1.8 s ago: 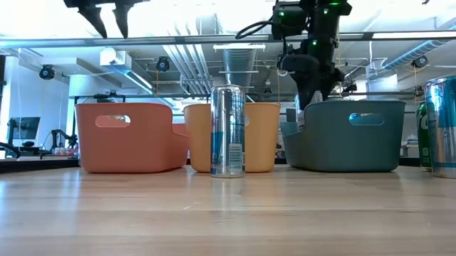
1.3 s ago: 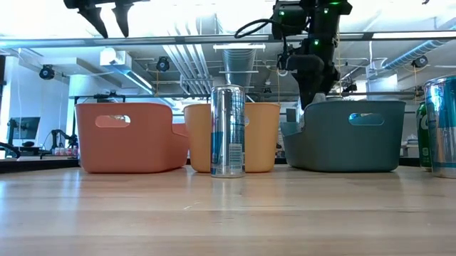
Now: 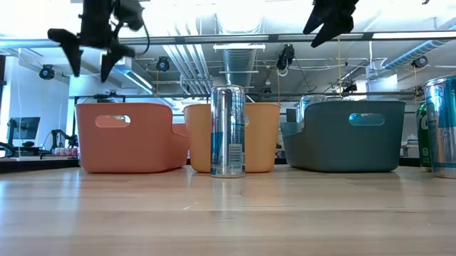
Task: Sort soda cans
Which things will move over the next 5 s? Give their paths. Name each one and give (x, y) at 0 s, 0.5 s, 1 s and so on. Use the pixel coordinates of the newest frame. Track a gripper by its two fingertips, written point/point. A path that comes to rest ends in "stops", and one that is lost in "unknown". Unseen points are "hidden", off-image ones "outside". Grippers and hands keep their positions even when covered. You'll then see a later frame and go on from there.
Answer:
silver and blue slim can: hidden hidden hidden hidden hidden hidden hidden (106, 107) (131, 71) (159, 42) (202, 36)
left gripper: (77, 77)/(103, 82) (75, 92)/(104, 97) (73, 108)/(104, 112) (75, 118)/(105, 122) (79, 124)/(106, 127) (82, 128)/(107, 131) (86, 122)/(107, 126) (92, 98)/(113, 102) (118, 64)/(138, 63) (147, 36)/(166, 31) (189, 37)/(206, 23)
right gripper: (305, 34)/(313, 48) (303, 34)/(311, 48) (301, 34)/(309, 48) (303, 35)/(310, 49) (307, 35)/(314, 50) (311, 35)/(316, 50) (313, 26)/(317, 41) (314, 6)/(318, 20) outside outside outside

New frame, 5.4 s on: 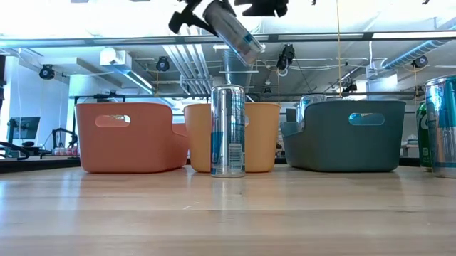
silver and blue slim can: (233, 32) (247, 28) (252, 20) (254, 15) (257, 18) (266, 14) (271, 7) (284, 0) hidden hidden hidden
left gripper: (219, 37)/(236, 18) (233, 32)/(249, 12) (237, 25)/(253, 6) (238, 21)/(253, 2) (240, 22)/(254, 3) (246, 19)/(261, 1) (244, 6)/(260, 0) outside outside outside outside
right gripper: (234, 4)/(243, 15) (243, 26)/(258, 29) (255, 38)/(272, 36) (260, 39)/(278, 35) (251, 18)/(268, 19) (246, 14)/(262, 14) outside outside outside outside outside

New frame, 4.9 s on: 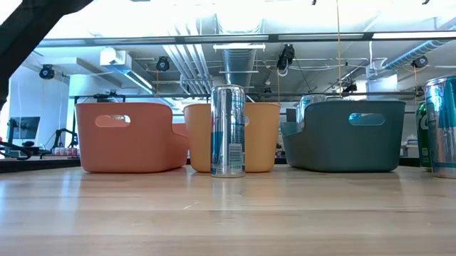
silver and blue slim can: hidden hidden (301, 0) (301, 7) (311, 26) (328, 49) (345, 72) (349, 92) (345, 111) (342, 123) (341, 126)
left gripper: outside outside outside outside outside outside (237, 17)/(249, 6) (220, 13)/(230, 5) (191, 7)/(200, 2) (173, 4)/(182, 0) outside
right gripper: outside outside (313, 0)/(289, 0) (316, 10)/(286, 13) (322, 29)/(299, 32) (330, 49)/(325, 48) (338, 68)/(350, 65) (338, 85)/(358, 81) (331, 100)/(354, 97) (326, 105)/(350, 105) (321, 96)/(345, 99)

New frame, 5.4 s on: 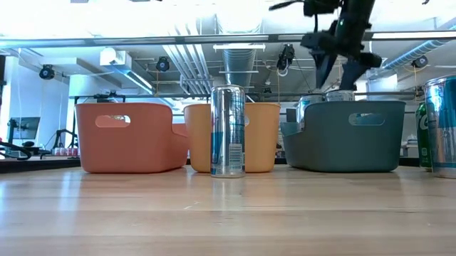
silver slim can: hidden hidden hidden hidden hidden hidden hidden hidden hidden (118, 52) (123, 64)
left gripper: outside (130, 32)/(143, 15) (90, 89)/(117, 87) (94, 104)/(121, 104) (99, 114)/(128, 116) (98, 120)/(128, 123) (97, 124)/(124, 127) (100, 120)/(121, 122) (100, 87)/(123, 87) (101, 54)/(125, 52) (109, 54)/(132, 51)
right gripper: (318, 88)/(341, 94) (296, 47)/(315, 60) (283, 44)/(302, 58) (281, 48)/(300, 61) (281, 50)/(297, 61) (284, 51)/(299, 62) (286, 53)/(301, 63) (281, 53)/(295, 63) (249, 49)/(259, 62) (217, 46)/(224, 60) (186, 44)/(195, 60)

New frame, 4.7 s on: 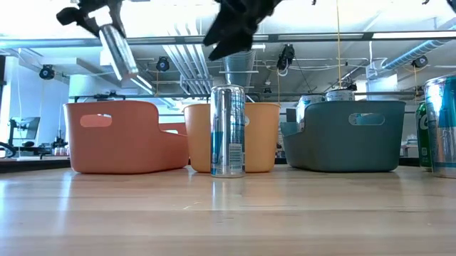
silver slim can: (118, 52) (127, 72) (137, 99) hidden hidden hidden hidden hidden hidden hidden hidden
salmon pink plastic basket: (125, 138) (125, 138) (125, 138) (125, 138) (125, 138) (125, 138) (125, 138) (125, 138) (126, 138) (132, 138) (135, 138)
left gripper: (101, 41)/(125, 38) (113, 62)/(137, 61) (126, 89)/(149, 91) (135, 112)/(158, 114) (132, 116)/(157, 119) (117, 106)/(142, 107) (72, 104)/(94, 108) (51, 105)/(69, 110) (42, 111)/(60, 115) (54, 113)/(72, 114) (57, 111)/(73, 112)
right gripper: (204, 45)/(209, 60) (174, 44)/(185, 61) (165, 42)/(180, 59) (169, 43)/(185, 60) (173, 44)/(187, 62) (179, 47)/(193, 65) (182, 46)/(195, 64) (186, 46)/(198, 64) (190, 40)/(202, 59) (195, 36)/(207, 55) (216, 43)/(227, 60)

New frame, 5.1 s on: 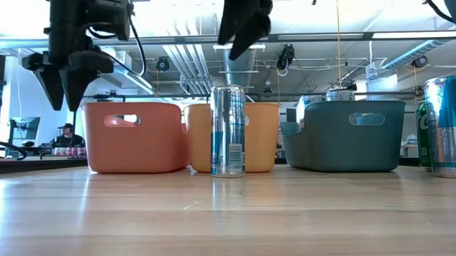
silver and blue slim can: (228, 132) (228, 132) (228, 132) (227, 131) (224, 130) (204, 108) (184, 86) (165, 64) (156, 102) hidden hidden
left gripper: (58, 110)/(73, 112) (106, 55)/(120, 48) (107, 55)/(119, 47) (110, 59)/(123, 50) (114, 63)/(127, 55) (110, 51)/(121, 40) (107, 39)/(115, 25) (103, 28)/(109, 11) (99, 40)/(105, 26) (100, 41)/(108, 28) (100, 42)/(109, 30)
right gripper: (220, 44)/(232, 60) (219, 75)/(227, 85) (217, 80)/(227, 86) (221, 92)/(235, 90) (217, 93)/(236, 88) (199, 78)/(218, 76) (180, 63)/(199, 64) (161, 48)/(181, 53) (147, 95)/(170, 95) (157, 110)/(175, 112) (160, 115)/(180, 116)

